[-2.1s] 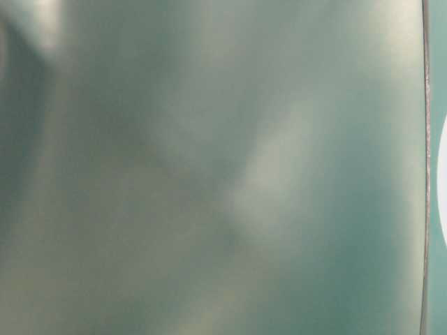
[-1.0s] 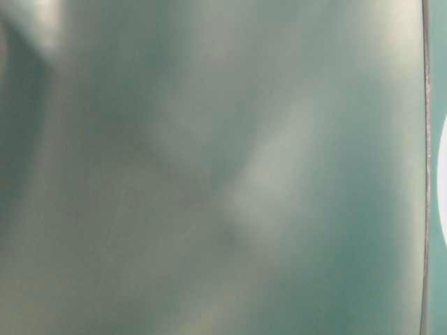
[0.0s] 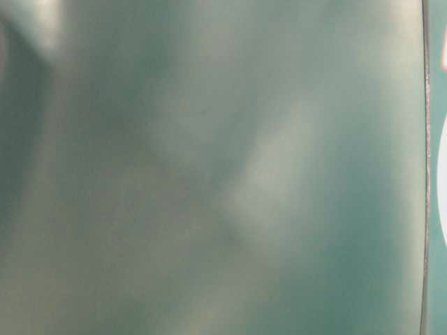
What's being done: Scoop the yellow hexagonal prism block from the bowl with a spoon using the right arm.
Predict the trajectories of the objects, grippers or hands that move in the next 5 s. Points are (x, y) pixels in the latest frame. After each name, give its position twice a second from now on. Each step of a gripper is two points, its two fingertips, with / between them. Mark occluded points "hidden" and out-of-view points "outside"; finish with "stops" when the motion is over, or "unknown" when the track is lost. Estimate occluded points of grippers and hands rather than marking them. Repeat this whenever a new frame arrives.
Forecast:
red plastic spoon: (445, 52) (417, 92) (420, 108) (444, 101) hidden hidden hidden (434, 168) (379, 177) (324, 186) (272, 177)
yellow hexagonal prism block: hidden hidden hidden hidden hidden hidden hidden hidden hidden (295, 207) (265, 193)
black robot gripper: outside (365, 59)/(360, 62) (387, 71)/(384, 74) (425, 92)/(422, 94) (439, 100)/(438, 102) (446, 121)/(446, 123) (446, 151)/(445, 153) (430, 162)/(427, 164) (371, 151)/(367, 153) (312, 140)/(307, 143) (258, 124)/(261, 123)

